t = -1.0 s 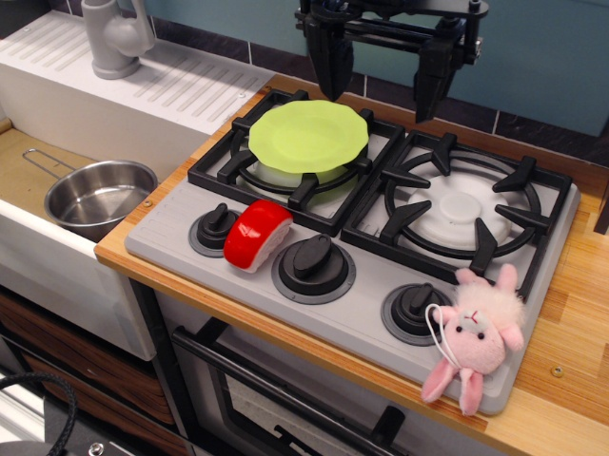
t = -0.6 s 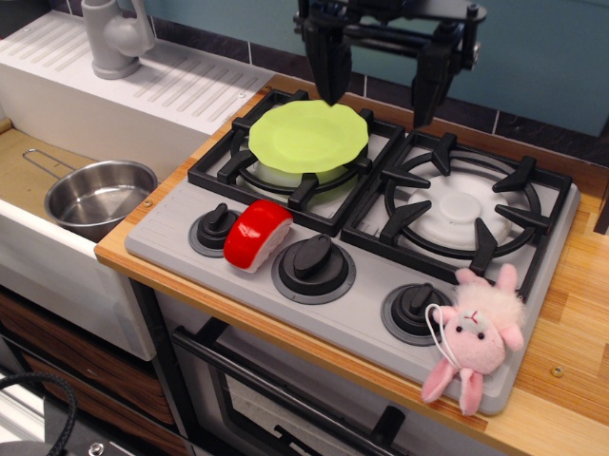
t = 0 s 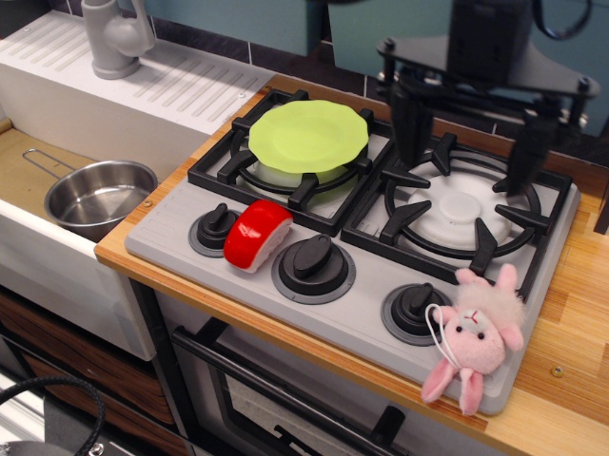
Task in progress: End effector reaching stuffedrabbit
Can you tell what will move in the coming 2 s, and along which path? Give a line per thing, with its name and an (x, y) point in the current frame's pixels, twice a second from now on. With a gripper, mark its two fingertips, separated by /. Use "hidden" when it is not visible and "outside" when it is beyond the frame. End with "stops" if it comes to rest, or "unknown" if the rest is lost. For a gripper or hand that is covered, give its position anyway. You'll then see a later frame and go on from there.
black robot gripper: (410, 166)/(514, 194) (394, 245)/(494, 276) (376, 311)/(473, 344) (402, 343)/(497, 376) (438, 359)/(529, 390)

